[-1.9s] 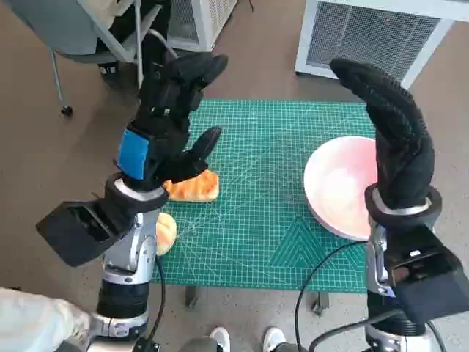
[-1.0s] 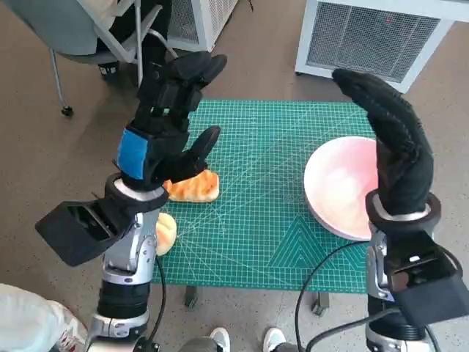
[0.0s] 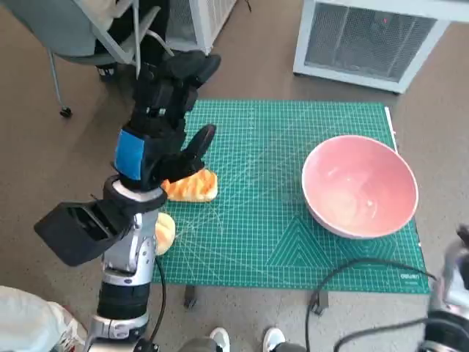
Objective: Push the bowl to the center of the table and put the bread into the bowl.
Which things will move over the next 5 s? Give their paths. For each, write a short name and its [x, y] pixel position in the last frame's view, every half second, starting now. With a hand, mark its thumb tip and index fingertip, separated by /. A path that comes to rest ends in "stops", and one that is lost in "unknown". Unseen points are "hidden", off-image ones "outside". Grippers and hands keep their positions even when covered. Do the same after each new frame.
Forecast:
pink bowl: [361, 188] [361, 188] [361, 188] [353, 182] [329, 172] [305, 170] [292, 170] [287, 169] stops
left: [214, 126]/[219, 56] [213, 125]/[217, 56] [207, 123]/[211, 54] [199, 123]/[203, 54] [192, 127]/[194, 58] [182, 129]/[182, 64] [178, 133]/[176, 69] [172, 146]/[177, 76] [179, 169]/[194, 111] [184, 185]/[205, 137] [188, 194]/[211, 153]
right: outside outside [456, 172]/[434, 173] [440, 162]/[407, 157] [412, 147]/[380, 143] [388, 132]/[354, 131] [375, 120]/[342, 121] [398, 87]/[359, 83] [382, 95]/[337, 57] [364, 111]/[315, 60] [355, 123]/[303, 76]

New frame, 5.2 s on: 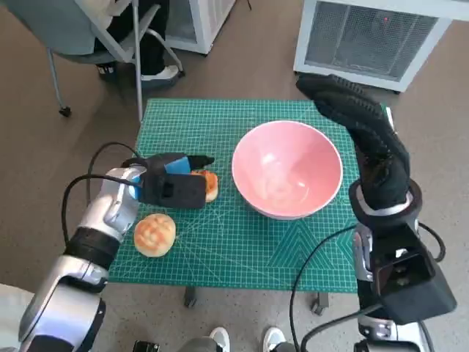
oblong bread loaf: [191, 186] [190, 183] [189, 172] [216, 127] [242, 99] [267, 136] [289, 164] [297, 168] [294, 176] [297, 173] [297, 173]
left: [189, 198]/[213, 159] [192, 196]/[213, 163] [193, 187]/[213, 157] [218, 149]/[242, 107] [242, 126]/[271, 76] [263, 160]/[297, 118] [276, 183]/[316, 144] [254, 176]/[301, 122] [188, 174]/[229, 108] [133, 202]/[168, 139] [126, 241]/[161, 185]
right: [352, 128]/[298, 82] [353, 128]/[300, 82] [355, 127]/[303, 80] [356, 127]/[305, 80] [358, 128]/[307, 80] [362, 130]/[313, 82] stops

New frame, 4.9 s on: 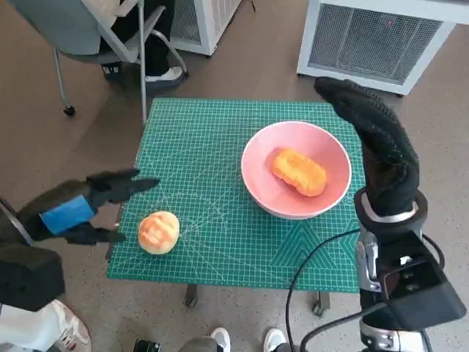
round bread bun: [155, 234] [155, 234] [154, 233] [153, 232] [148, 232] [147, 167] [224, 123] [278, 144] [286, 172] [283, 193] [274, 185]
left: [125, 238]/[159, 181] [133, 253]/[168, 203] [141, 253]/[173, 211] [148, 249]/[176, 217] [144, 249]/[171, 219] [141, 188]/[168, 150] [218, 147]/[250, 103] [268, 164]/[307, 132] [275, 181]/[319, 150] [284, 172]/[324, 126] [281, 137]/[296, 58]
right: [364, 132]/[316, 84] [363, 132]/[313, 84] [363, 132]/[313, 84] [363, 132]/[314, 84] [363, 133]/[314, 85] [364, 133]/[316, 85] [363, 132]/[313, 84] [367, 133]/[318, 84] [374, 135]/[327, 86] [381, 135]/[335, 84] [391, 125]/[353, 70]

